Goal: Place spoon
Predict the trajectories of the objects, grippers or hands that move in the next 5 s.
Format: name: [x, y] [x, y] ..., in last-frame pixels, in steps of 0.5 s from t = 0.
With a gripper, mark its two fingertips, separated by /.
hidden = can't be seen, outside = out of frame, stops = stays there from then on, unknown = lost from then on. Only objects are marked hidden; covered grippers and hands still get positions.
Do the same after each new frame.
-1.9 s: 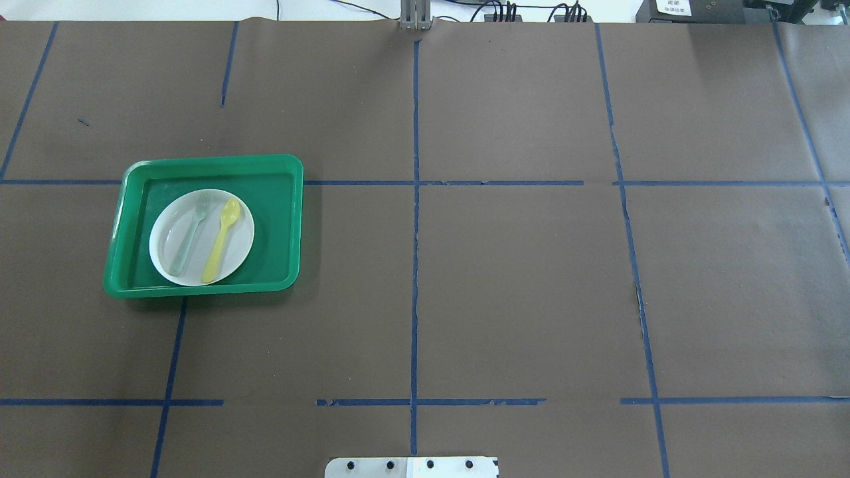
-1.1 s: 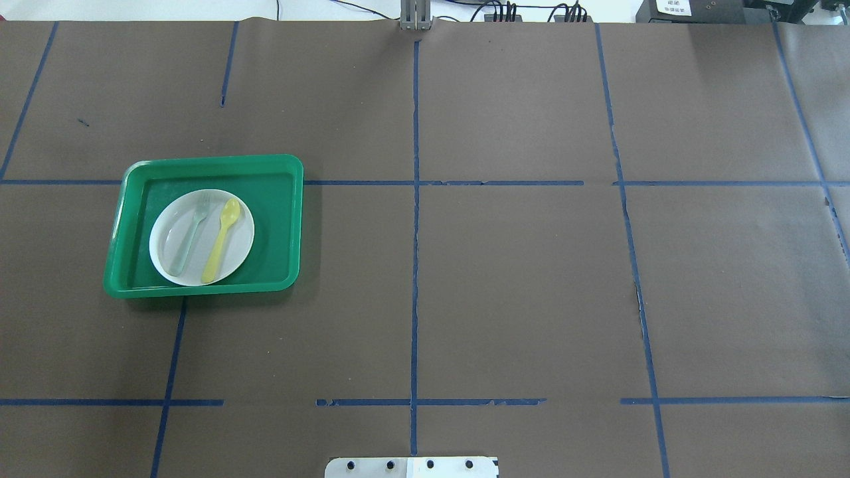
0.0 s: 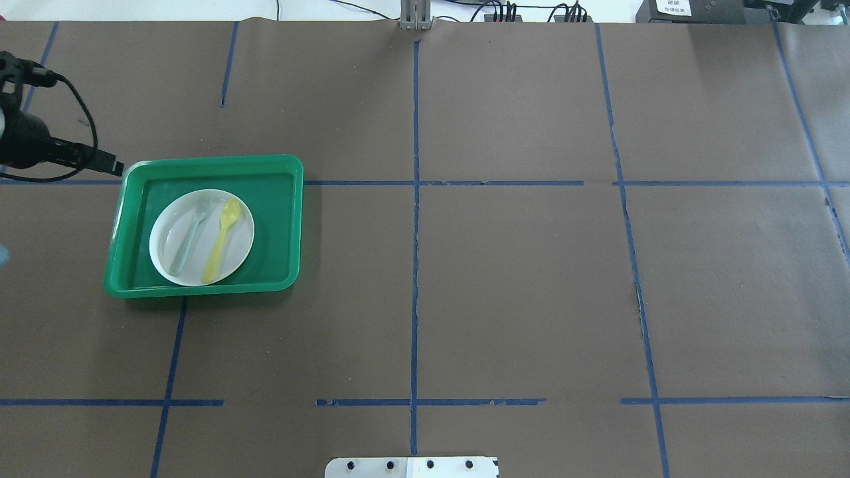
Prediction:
yellow plastic spoon: [222, 239] [222, 239] [222, 239] [222, 239] [222, 239] [219, 239] [215, 237] [198, 207] [228, 201] [263, 210] [272, 218]
robot's left gripper: [69, 161]/[115, 170] [146, 191]/[190, 199] [190, 218]/[223, 226] [203, 229]/[230, 236] [208, 237]/[231, 242] [213, 239]/[227, 242] [214, 239]/[222, 240] [195, 211]/[203, 212] [224, 197]/[233, 197] [259, 213]/[268, 212] [257, 215]/[276, 214]

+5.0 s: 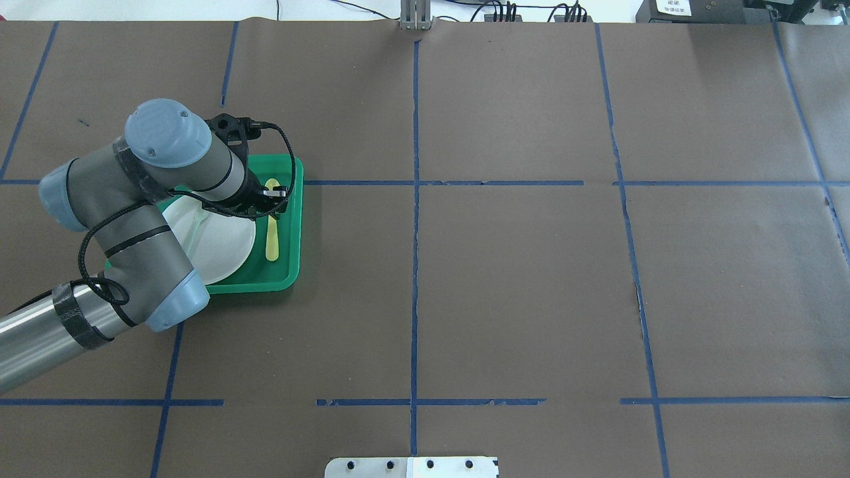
robot's left gripper: [257, 215]/[276, 214] [251, 209]/[277, 208] [181, 176]/[231, 177] [48, 150]/[100, 161] outside outside outside outside stops

